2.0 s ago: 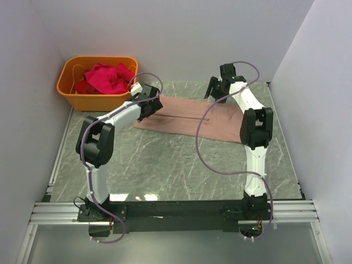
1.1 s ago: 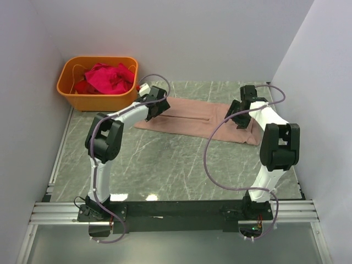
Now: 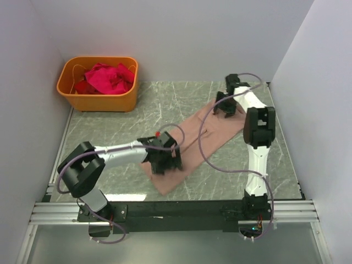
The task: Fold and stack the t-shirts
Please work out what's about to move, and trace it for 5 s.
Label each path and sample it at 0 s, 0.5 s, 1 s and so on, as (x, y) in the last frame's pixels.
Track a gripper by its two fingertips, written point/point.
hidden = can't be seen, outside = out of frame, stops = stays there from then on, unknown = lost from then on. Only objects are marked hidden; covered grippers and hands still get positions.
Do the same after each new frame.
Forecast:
dusty pink t-shirt: (193, 145) (190, 150) (193, 147) (196, 141) (198, 134) (200, 133) (200, 133) (200, 134) (200, 141) (202, 139) (204, 131)
robot's left gripper: (164, 173)/(182, 169) (168, 171)/(187, 170) (165, 182)/(183, 182) (187, 175)/(203, 175) (176, 167)/(193, 168) (159, 177)/(173, 176) (165, 174)/(169, 173) (167, 175)/(167, 175) (165, 186)/(165, 186) (170, 179)/(170, 179) (180, 144)/(180, 144)
robot's right gripper: (214, 114)/(224, 117) (195, 110)/(208, 112) (200, 135)/(214, 138) (196, 108)/(208, 111) (207, 108)/(223, 112) (205, 173)/(221, 177) (204, 182)/(217, 186) (207, 186)/(207, 186) (205, 204)/(205, 204) (204, 193)/(204, 193) (210, 157)/(210, 157)

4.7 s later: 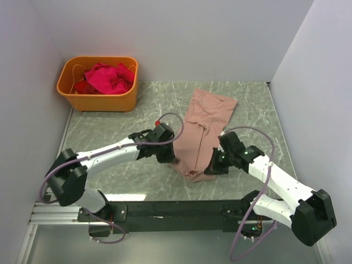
dusty pink t-shirt: (204, 134) (204, 129) (204, 124) (204, 124) (204, 124) (204, 124) (205, 124) (200, 132) (195, 136) (193, 133) (194, 131)
robot's left gripper: (176, 162)/(176, 162) (184, 133)/(184, 133) (182, 123)/(182, 123) (184, 121)/(185, 121) (172, 121)/(188, 116) (166, 144)/(180, 140) (172, 148)/(178, 146) (172, 152)/(172, 152) (159, 166)/(159, 166) (162, 129)/(162, 129) (172, 106)/(172, 106)
robot's right gripper: (205, 173)/(205, 173) (214, 149)/(214, 149) (218, 137)/(218, 137) (220, 134)/(220, 134) (215, 124)/(225, 130) (216, 153)/(222, 156) (214, 160)/(217, 162) (214, 165)/(214, 165) (209, 177)/(209, 177) (216, 140)/(216, 140) (220, 126)/(220, 126)

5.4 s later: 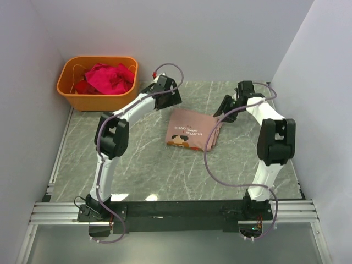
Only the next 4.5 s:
dusty pink t-shirt: (193, 130) (193, 130) (192, 128) (193, 123) (215, 110) (245, 101) stops
robot's left gripper: (165, 107)/(180, 102) (156, 115)/(172, 111) (136, 138)/(153, 131) (130, 140)/(146, 131) (128, 140)/(145, 131) (129, 135)/(145, 126) (128, 135)/(145, 125) (124, 130)/(141, 120) (120, 136)/(136, 125) (120, 139)/(136, 128)
robot's right gripper: (214, 116)/(220, 120) (210, 127)/(222, 133) (213, 139)/(214, 139) (212, 119)/(212, 119) (238, 102)/(238, 102) (265, 100)/(265, 100) (264, 101)/(265, 101) (267, 86)/(277, 95) (231, 104)/(245, 111) (232, 125)/(246, 132)

